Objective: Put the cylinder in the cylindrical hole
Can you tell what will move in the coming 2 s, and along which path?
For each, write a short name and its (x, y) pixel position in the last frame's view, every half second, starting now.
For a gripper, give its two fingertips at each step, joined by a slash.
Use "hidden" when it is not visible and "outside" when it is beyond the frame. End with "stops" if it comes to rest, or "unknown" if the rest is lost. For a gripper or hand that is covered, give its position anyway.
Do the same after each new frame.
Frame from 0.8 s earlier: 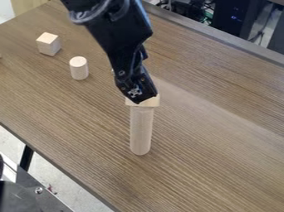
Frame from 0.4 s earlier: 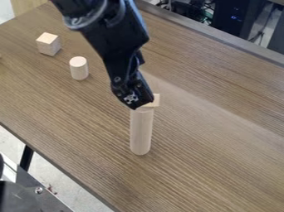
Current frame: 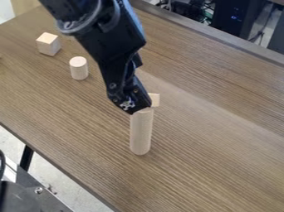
wooden ring block: (142, 100) (142, 100) (142, 100) (142, 100) (142, 122)
black robot gripper: (131, 114)/(150, 105) (142, 123)/(161, 114) (142, 123)/(161, 114) (143, 124)/(162, 113) (142, 125)/(161, 110)

